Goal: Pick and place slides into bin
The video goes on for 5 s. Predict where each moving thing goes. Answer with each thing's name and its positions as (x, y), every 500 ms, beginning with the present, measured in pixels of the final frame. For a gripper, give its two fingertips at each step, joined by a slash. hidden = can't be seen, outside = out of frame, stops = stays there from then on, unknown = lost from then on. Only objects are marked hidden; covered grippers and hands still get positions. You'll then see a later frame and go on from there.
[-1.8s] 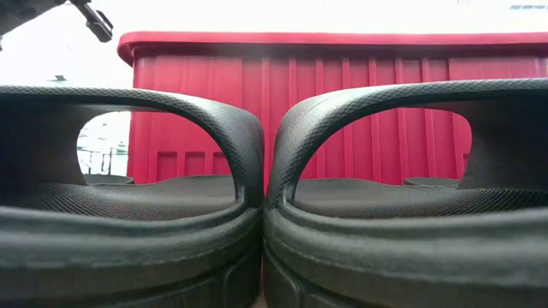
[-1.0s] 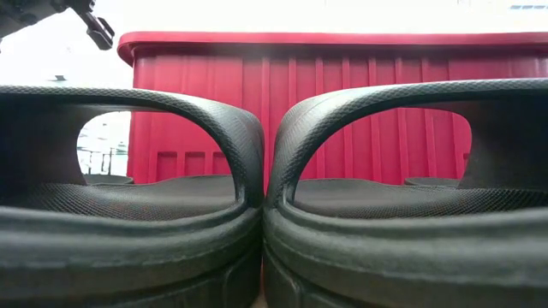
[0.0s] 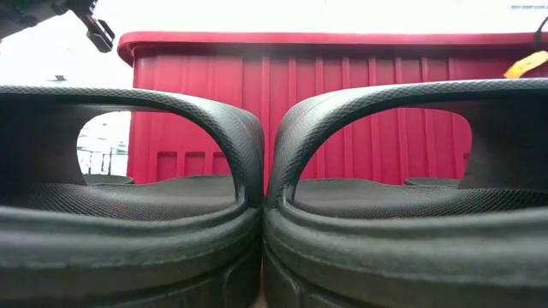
black slide sandal: hidden hidden hidden hidden hidden hidden hidden (513, 9) (464, 7) (426, 19) hidden
robot's left gripper: outside outside outside outside outside outside outside outside outside outside (132, 0)/outside
robot's right gripper: outside outside outside outside outside outside outside outside outside (424, 49)/(424, 49) (418, 109)/(418, 109)

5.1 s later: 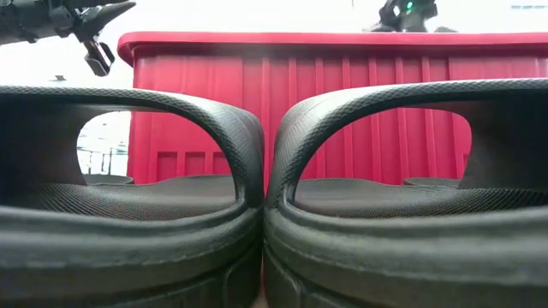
robot's left gripper: (132, 3)/outside (134, 11)/(132, 7) (135, 11)/(132, 8) (135, 13)/(133, 9) stops
robot's right gripper: (418, 120)/(417, 120) (415, 151)/(414, 151) (417, 160)/(417, 160) (416, 146)/(416, 146) (424, 158)/(424, 159) (411, 185)/(411, 185) (405, 176)/(403, 177) (391, 142)/(388, 145) (380, 145)/(380, 145) (389, 175)/(389, 175) (395, 195)/(395, 195)

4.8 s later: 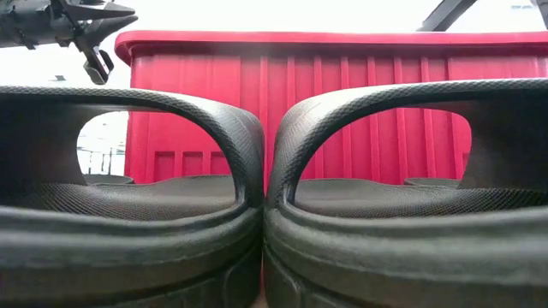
red plastic bin: (338, 133) (338, 133) (338, 133) (343, 133) (348, 133) stops
robot's right gripper: (391, 191)/(391, 191) (387, 171)/(387, 171) (373, 177)/(373, 177) (387, 192)/(387, 192) (368, 163)/(368, 163) (365, 56)/(365, 56) (431, 78)/(431, 78) (456, 93)/(456, 93) (451, 109)/(451, 109) (453, 108)/(453, 108) (471, 121)/(471, 121)

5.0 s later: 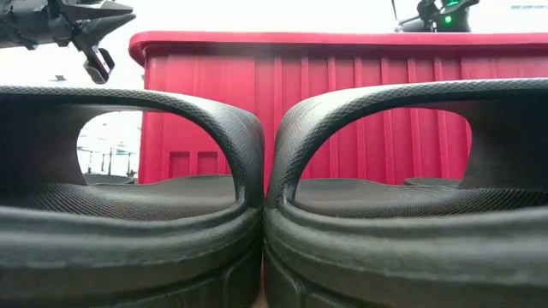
red plastic bin: (351, 133) (332, 133) (312, 132) stops
robot's left gripper: (133, 16)/(131, 12) (133, 18)/(131, 14) (133, 18)/(131, 14) outside outside (135, 4)/(133, 0) (137, 7)/(135, 3) (137, 15)/(135, 11) (136, 15)/(134, 11) (132, 18)/(130, 14) (123, 12)/(121, 8)
robot's right gripper: (471, 121)/(471, 121) (453, 128)/(453, 128) (439, 130)/(439, 130) (441, 116)/(441, 116) outside outside outside outside outside outside outside

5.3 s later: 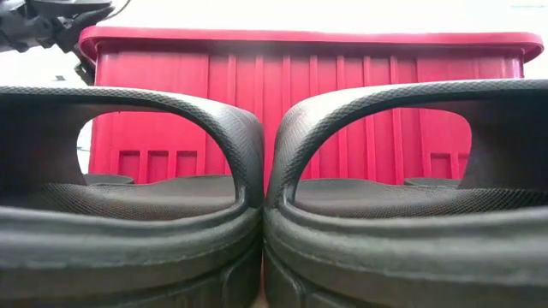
robot's left gripper: (109, 12)/(106, 7) (111, 13)/(107, 8) (111, 14)/(108, 10) (111, 15)/(108, 11) (111, 15)/(108, 11) (112, 16)/(109, 11) (118, 18)/(116, 14) (140, 23)/(139, 20) (143, 19)/(142, 15) (131, 4)/(128, 0) (140, 19)/(139, 15)
robot's right gripper: outside outside outside outside outside outside outside outside outside (349, 43)/(349, 43) (343, 97)/(343, 97)

